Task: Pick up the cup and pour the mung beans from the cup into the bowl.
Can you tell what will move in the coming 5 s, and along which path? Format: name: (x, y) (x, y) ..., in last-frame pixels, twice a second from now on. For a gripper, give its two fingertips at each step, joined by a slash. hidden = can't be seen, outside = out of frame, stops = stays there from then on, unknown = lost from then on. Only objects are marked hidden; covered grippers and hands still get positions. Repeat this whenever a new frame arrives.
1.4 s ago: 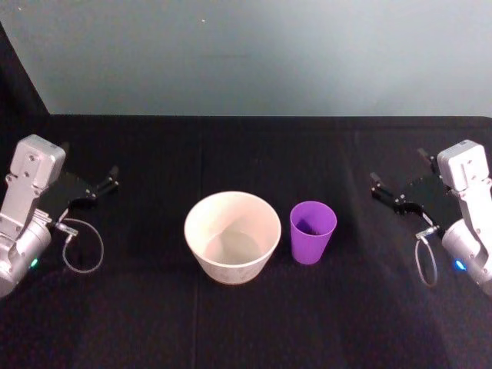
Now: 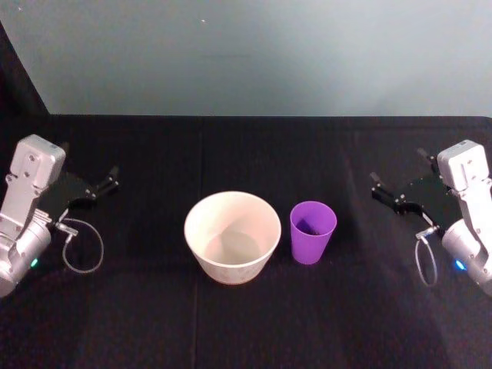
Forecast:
robot's right gripper: (374, 179)/(418, 155) (374, 179)/(418, 155) (374, 179)/(418, 155) (374, 179)/(418, 155) (374, 179)/(418, 155) (376, 179)/(420, 155) (372, 223)/(413, 194) (333, 266)/(367, 231) (294, 249)/(328, 219) (287, 241)/(322, 212) (285, 241)/(321, 213)

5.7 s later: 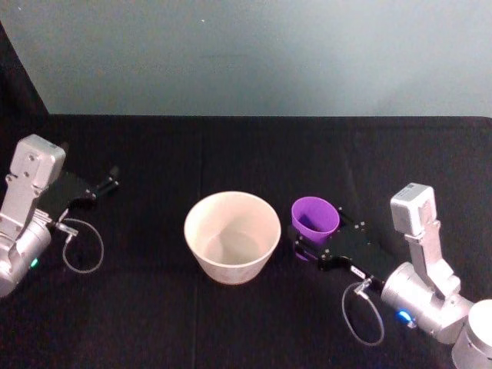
purple plastic cup: (314, 228) (323, 183) (324, 171) (322, 168) (322, 167) (322, 167) (322, 167) (322, 167) (322, 167) (315, 167) (298, 170)
robot's right gripper: (291, 231)/(318, 211) (301, 192)/(329, 170) (297, 169)/(325, 148) (297, 170)/(325, 150) (297, 171)/(325, 150) (297, 171)/(325, 150) (297, 171)/(325, 150) (297, 171)/(325, 150) (297, 171)/(325, 150) (294, 173)/(322, 148) (281, 186)/(304, 153)

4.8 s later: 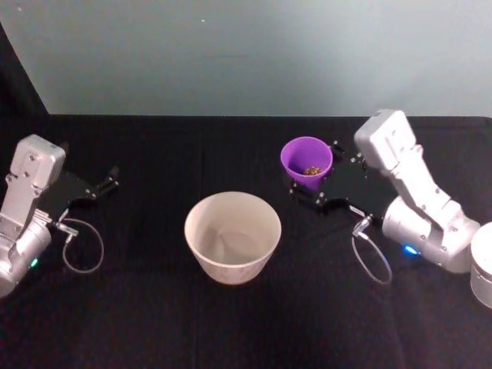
purple plastic cup: (307, 166) (286, 176) (266, 184) (256, 191) stops
green mung beans: (311, 175) (295, 182) (277, 187) (262, 195) (256, 200) (251, 203) (247, 206) (244, 207) (243, 209) (241, 213) (240, 221)
robot's right gripper: (287, 180)/(313, 150) (272, 195)/(290, 159) (257, 204)/(265, 165) (252, 206)/(252, 169) (250, 208)/(244, 172) (251, 208)/(241, 174) (251, 209)/(240, 176) stops

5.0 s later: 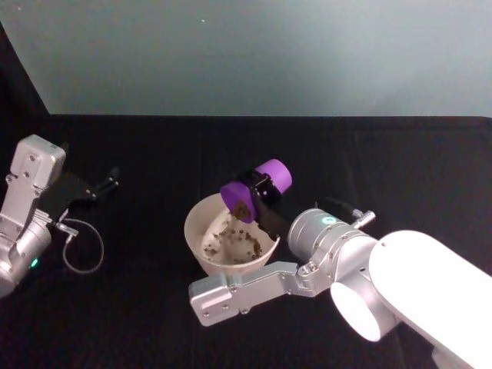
purple plastic cup: (254, 190) (253, 191) (252, 191) (253, 191) (251, 191) (246, 189) (245, 186) (263, 172) (281, 158) (309, 170) (321, 181)
green mung beans: (240, 221) (237, 231) (235, 235) (234, 240) (233, 244) stops
robot's right gripper: (251, 207)/(237, 176) (250, 208)/(235, 176) (249, 208)/(234, 177) (251, 208)/(234, 178) (252, 207)/(231, 181) (248, 204)/(222, 182) (244, 204)/(216, 184) (251, 194)/(238, 161) (272, 177)/(287, 138) (295, 181)/(321, 152) (301, 188)/(328, 169)

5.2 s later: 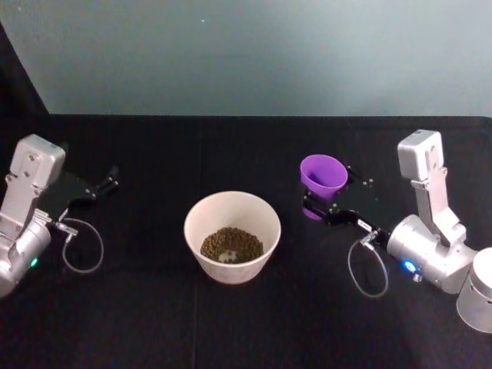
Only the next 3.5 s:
purple plastic cup: (322, 185) (316, 192) (313, 196) (309, 203) stops
robot's right gripper: (299, 189)/(326, 170) (293, 195)/(319, 177) (290, 198)/(315, 181) (285, 202)/(318, 179) (299, 168)/(337, 144) (349, 148)/(393, 131) (362, 178)/(405, 166) (363, 180)/(407, 168)

